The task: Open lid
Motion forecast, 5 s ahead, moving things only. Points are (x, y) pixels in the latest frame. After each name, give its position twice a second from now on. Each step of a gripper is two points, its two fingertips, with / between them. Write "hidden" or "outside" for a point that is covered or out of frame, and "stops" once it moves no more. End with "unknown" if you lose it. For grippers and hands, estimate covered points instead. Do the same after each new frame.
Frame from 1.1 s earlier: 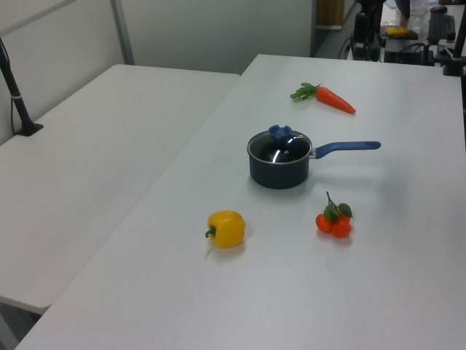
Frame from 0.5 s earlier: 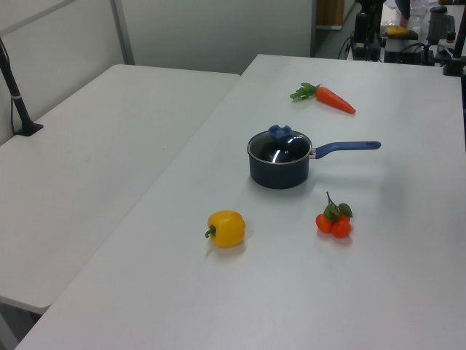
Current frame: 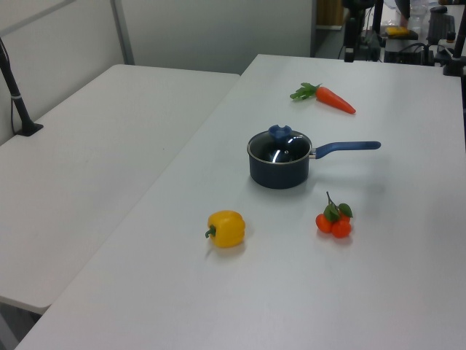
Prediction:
glass pot lid with blue knob: (280, 145) (280, 145) (280, 145) (280, 145) (280, 145) (280, 145) (280, 145) (280, 145) (280, 144) (289, 128) (305, 102)
gripper: (356, 49)/(349, 62) (324, 63)/(321, 77) (305, 90)/(302, 105) (292, 108)/(287, 123) (288, 119)/(282, 135) (285, 123)/(279, 138) (286, 124)/(280, 138) (285, 126)/(281, 139) (284, 128)/(281, 138) (284, 119)/(281, 130) (304, 86)/(299, 96)

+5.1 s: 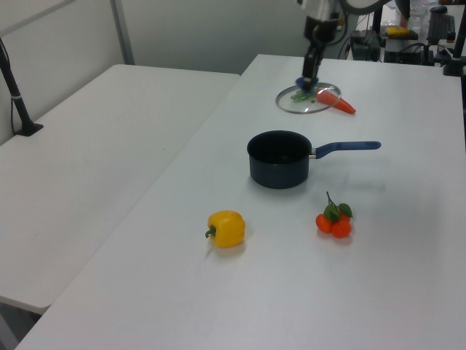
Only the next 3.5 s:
glass pot lid with blue knob: (308, 96) (343, 93) (349, 114) (348, 130) (346, 135) stops
gripper: (310, 81)/(305, 90) (346, 76)/(341, 85) (353, 98)/(347, 107) (351, 113)/(345, 122) (351, 122)/(346, 131) (352, 116)/(344, 130) (348, 79)/(339, 92) (353, 49)/(347, 63)

